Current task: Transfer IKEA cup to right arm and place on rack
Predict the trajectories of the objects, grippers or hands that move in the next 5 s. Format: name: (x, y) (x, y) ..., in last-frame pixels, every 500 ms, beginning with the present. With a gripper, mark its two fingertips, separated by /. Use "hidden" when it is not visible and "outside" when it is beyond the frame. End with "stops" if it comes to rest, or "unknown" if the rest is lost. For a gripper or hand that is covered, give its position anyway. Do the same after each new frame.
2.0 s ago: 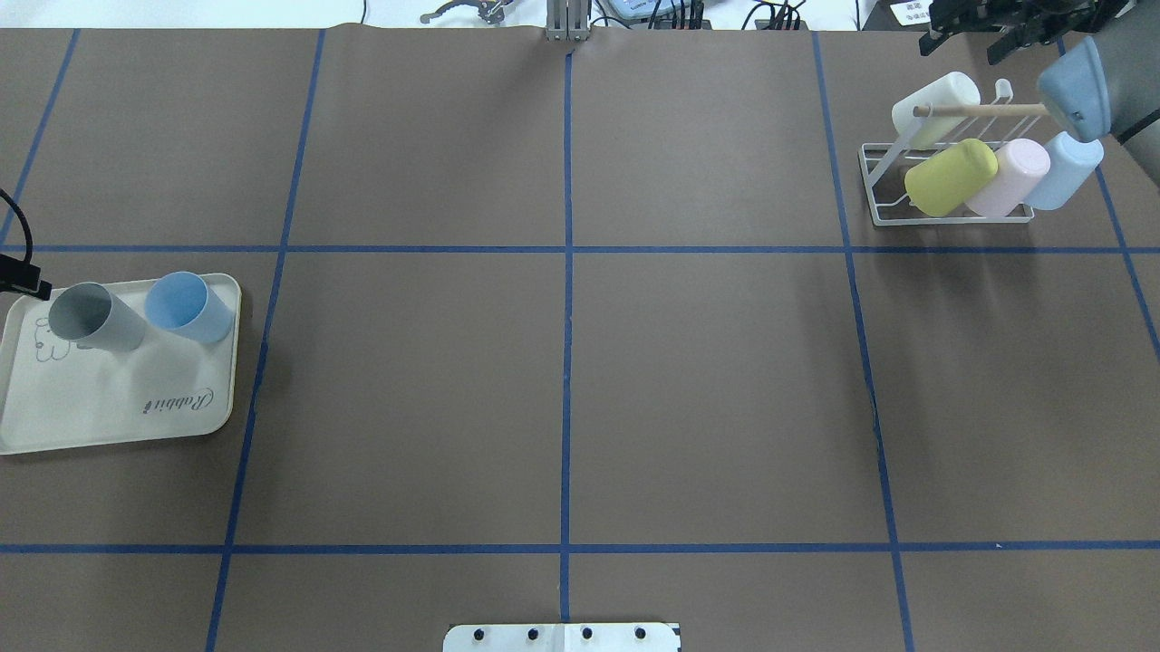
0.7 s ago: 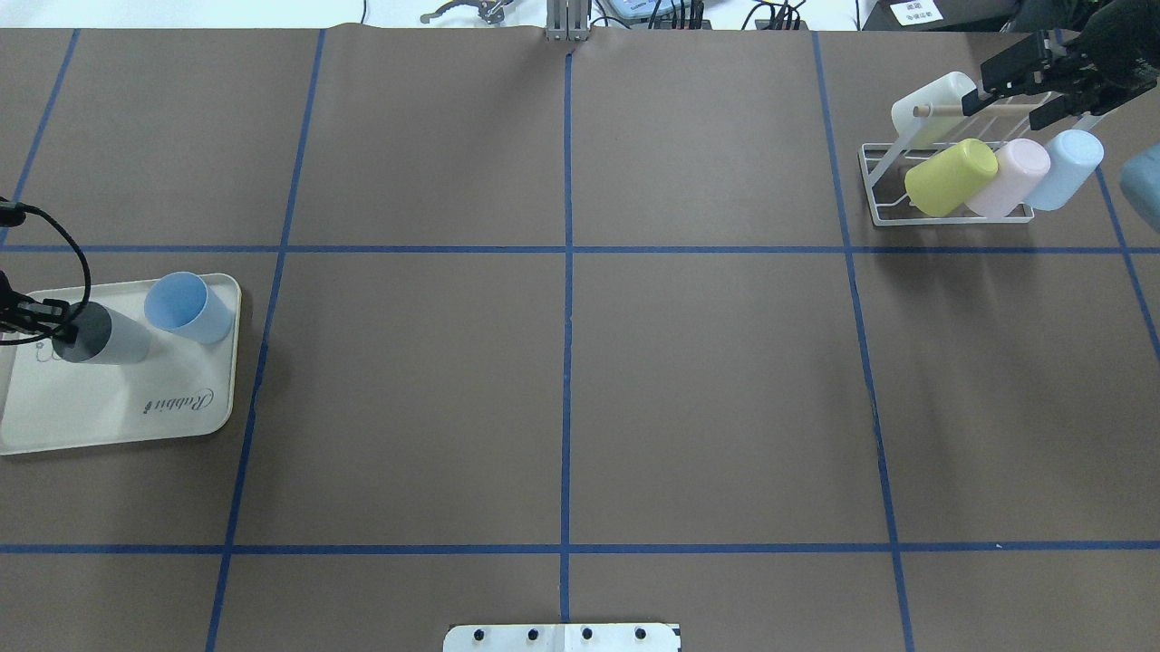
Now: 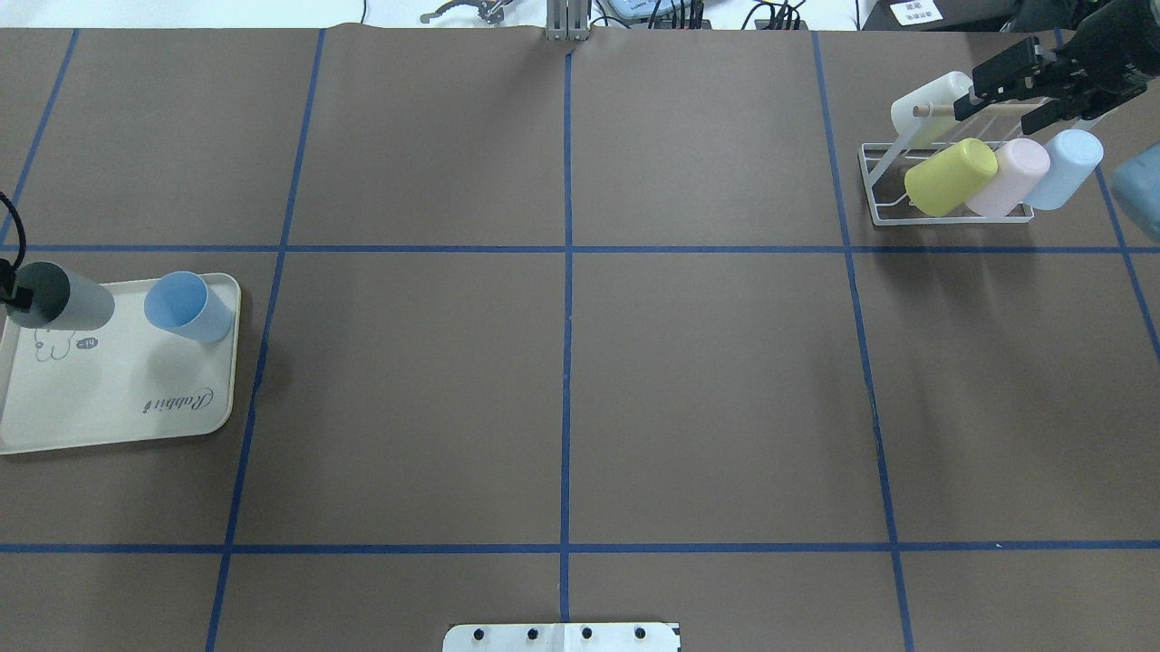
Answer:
grey cup: (62, 299) (81, 229) (186, 177) (371, 192) (459, 199) (483, 199) (506, 212) (519, 223) (522, 222) (523, 206) (572, 150)
robot's left gripper: (28, 300)/(31, 300) (36, 241)/(38, 241) (145, 182)/(146, 181) (362, 203)/(362, 201) (449, 238)/(449, 236) (473, 248)/(472, 245) (497, 261)/(496, 257) (510, 270)/(508, 266) (515, 279)/(509, 259) (504, 298)/(478, 215) (432, 252)/(401, 160)
robot's right gripper: (957, 115)/(1020, 127) (902, 129)/(966, 147) (824, 123)/(880, 163) (737, 140)/(778, 191) (661, 165)/(683, 227) (594, 174)/(607, 243) (565, 178)/(576, 247) (550, 182)/(563, 249) (539, 194)/(550, 247) (540, 191)/(550, 239) (590, 121)/(596, 173)

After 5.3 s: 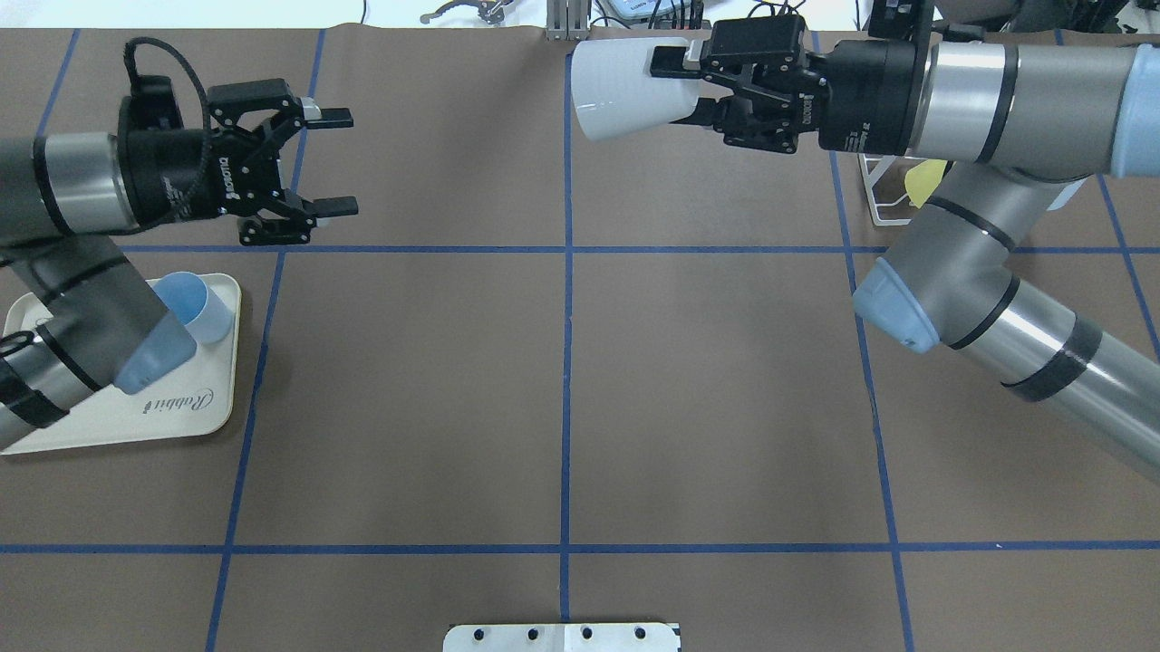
grey cup: (634, 87) (771, 42) (921, 11) (963, 20) (1005, 29) (1038, 39) (1037, 52) (1033, 63) (1023, 75) (1007, 89) (989, 104)
robot's left gripper: (360, 200)/(354, 120) (225, 135)/(250, 75) (177, 115)/(215, 65) (159, 105)/(199, 59) (151, 110)/(192, 63) (148, 113)/(188, 67) (148, 113)/(188, 67) (145, 115)/(185, 69) (144, 116)/(184, 69) (146, 119)/(186, 72) (148, 124)/(189, 78)
robot's right gripper: (653, 67)/(667, 109) (775, 21)/(804, 48) outside (1027, 8)/(1077, 10) (1033, 23)/(1082, 25) (1028, 22)/(1076, 25) (1028, 34)/(1076, 38) (1025, 45)/(1072, 49) (1016, 59)/(1062, 63) (1001, 71)/(1047, 75) (990, 68)/(1055, 73)

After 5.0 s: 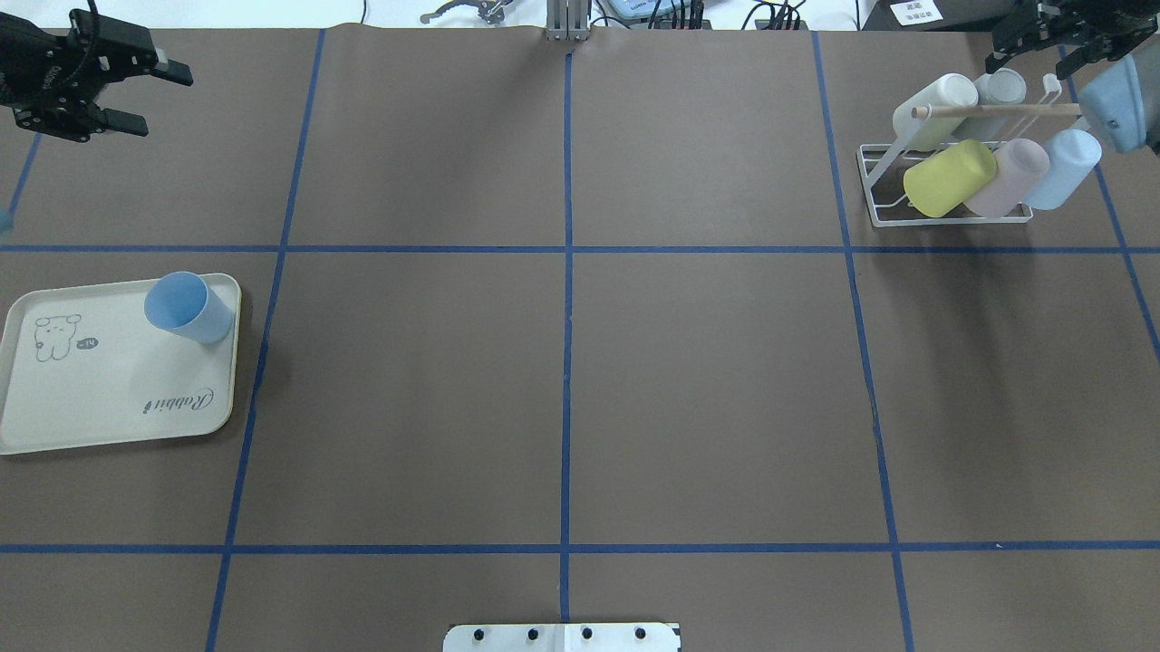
light blue cup: (188, 308) (188, 308) (188, 308) (188, 308) (188, 308) (190, 314) (182, 305) (189, 264) (306, 234) (392, 227) (434, 227)
robot's left gripper: (149, 125)/(189, 79) (149, 172)/(193, 132) (101, 203)/(165, 188) (77, 247)/(155, 246) (110, 292)/(184, 293) (142, 321)/(187, 322) (168, 328)/(171, 328) (158, 276)/(160, 276) (271, 235)/(273, 234) (438, 242)/(440, 240) (495, 258)/(495, 255)
robot's right gripper: (990, 68)/(1055, 72) (978, 51)/(1043, 57) (971, 40)/(1037, 47) (971, 39)/(1036, 46) (968, 37)/(1033, 45) (958, 20)/(1023, 29) (956, 13)/(1021, 24) (952, 2)/(1018, 18) (869, 39)/(933, 70) (715, 99)/(766, 147) (593, 182)/(622, 240)

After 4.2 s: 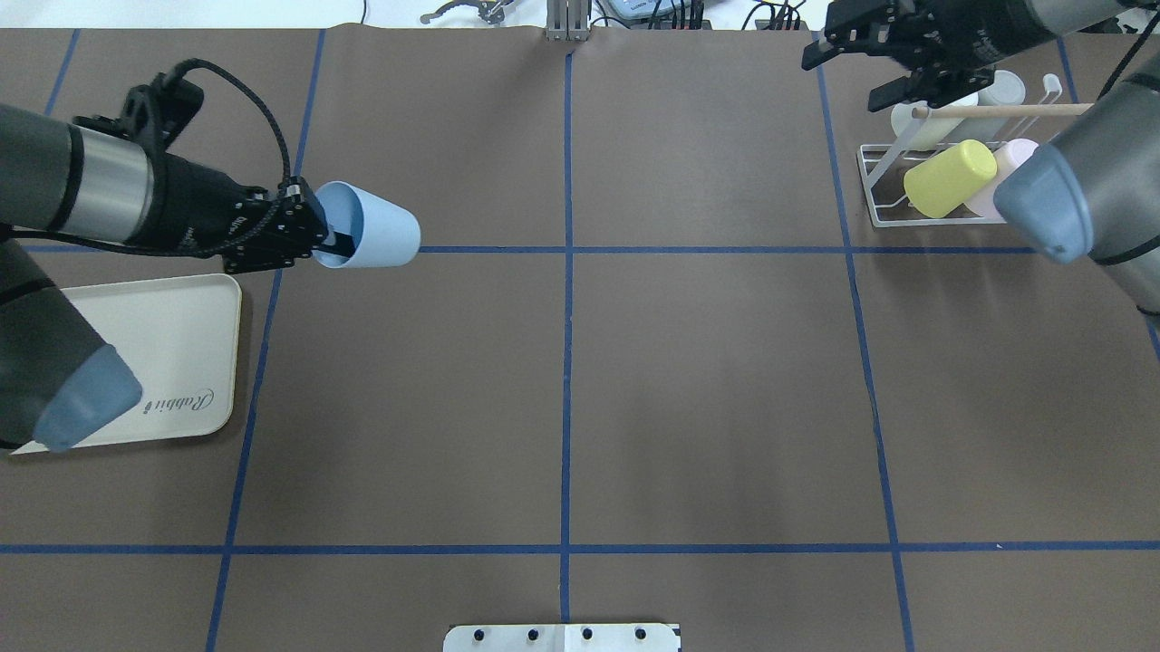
light blue cup: (366, 226) (408, 227) (451, 228) (493, 228) (506, 251) (513, 262) (517, 266) (518, 264) (555, 215) (682, 118) (806, 78)
robot's left gripper: (350, 246)/(351, 245) (467, 237)/(468, 235) (507, 266)/(506, 263) (514, 264)/(513, 261) (526, 287)/(525, 284) (531, 301)/(530, 298) (536, 306)/(534, 302) (528, 340)/(503, 265) (447, 323)/(405, 225) (397, 263)/(361, 186) (334, 215)/(333, 166)
robot's right gripper: (807, 63)/(868, 100) (659, 131)/(702, 183) (578, 197)/(599, 258) (553, 217)/(572, 279) (542, 222)/(560, 284) (532, 226)/(550, 288) (524, 235)/(538, 282) (525, 233)/(539, 278) (555, 187)/(566, 233) (689, 93)/(701, 128) (827, 19)/(852, 41)

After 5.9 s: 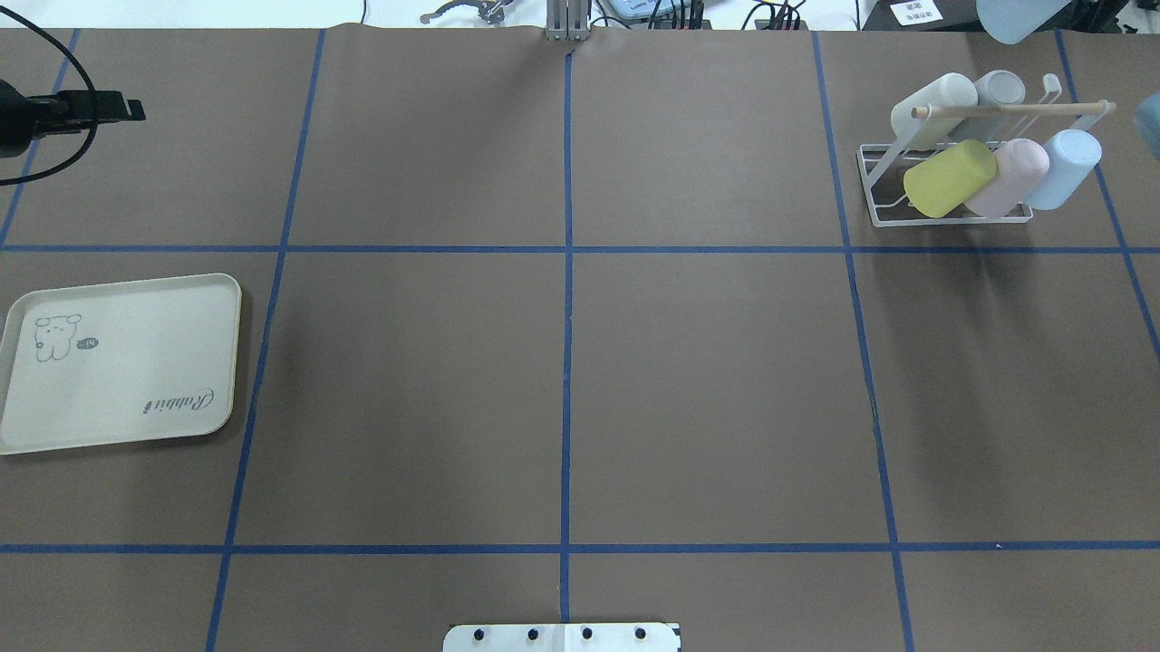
light blue cup: (1024, 7) (1065, 20) (1081, 34) (1072, 51) (1055, 71) (1038, 91) stops
robot's left gripper: (80, 122)/(140, 111) (21, 125)/(96, 125) (17, 131)/(94, 131) (18, 130)/(95, 129) (19, 129)/(96, 129) (19, 128)/(95, 128) outside/(74, 140) outside outside outside outside
robot's right gripper: outside outside (1068, 19)/(1117, 16) (1058, 39)/(1106, 37) (1049, 59)/(1095, 56) (1039, 68)/(1103, 64) (1043, 52)/(1108, 49) (1115, 78)/outside outside outside outside

